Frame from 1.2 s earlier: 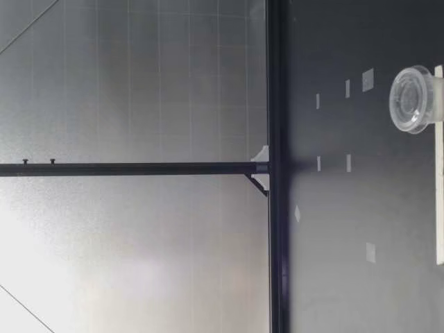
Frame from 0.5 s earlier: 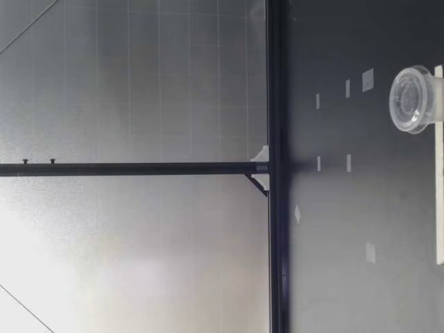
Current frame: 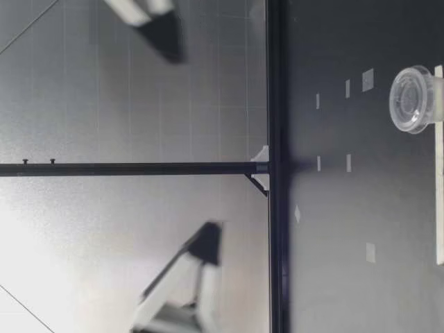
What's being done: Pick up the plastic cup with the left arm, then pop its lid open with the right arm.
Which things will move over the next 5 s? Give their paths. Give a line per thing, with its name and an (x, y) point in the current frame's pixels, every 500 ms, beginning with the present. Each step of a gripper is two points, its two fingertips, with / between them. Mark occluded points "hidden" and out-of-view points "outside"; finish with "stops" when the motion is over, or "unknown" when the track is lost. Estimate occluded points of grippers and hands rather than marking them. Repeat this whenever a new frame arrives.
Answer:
clear plastic cup: (420, 100) (420, 100) (420, 100) (420, 100) (419, 98) (421, 94) (421, 96) (421, 99) (339, 112) (204, 131) (130, 142)
clear plastic lid: (409, 99) (409, 99) (409, 99) (409, 99) (409, 98) (412, 89) (414, 86) (415, 86) (330, 99) (189, 122) hidden
left gripper: (217, 224)/(210, 223) (314, 187)/(300, 185) (397, 170)/(369, 171) (424, 145)/(392, 149) (442, 120)/(405, 132) (443, 108)/(409, 122) (443, 103)/(410, 117) (443, 100)/(411, 114) (360, 108)/(335, 120) (219, 123)/(209, 132) (144, 129)/(142, 136)
right gripper: (178, 61)/(174, 61) (346, 72)/(338, 74) (373, 95)/(365, 98) (387, 92)/(379, 96) (397, 87)/(389, 91) (412, 77)/(404, 81) (400, 71)/(393, 74) (383, 65)/(375, 68) (313, 76)/(286, 71) (208, 96)/(148, 79) outside

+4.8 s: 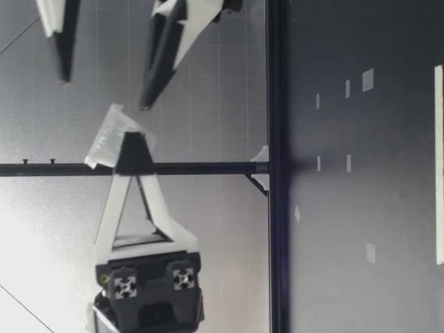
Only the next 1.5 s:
clear plastic cup: (123, 143) (137, 141) (151, 139) (161, 138)
clear plastic lid: (103, 136) hidden (317, 238) (317, 238)
left gripper: (135, 133)/(133, 139) (154, 126)/(150, 134) (167, 126)/(162, 133) (177, 126)/(171, 133)
right gripper: (145, 109)/(65, 83) outside outside (61, 11)/(53, 9)

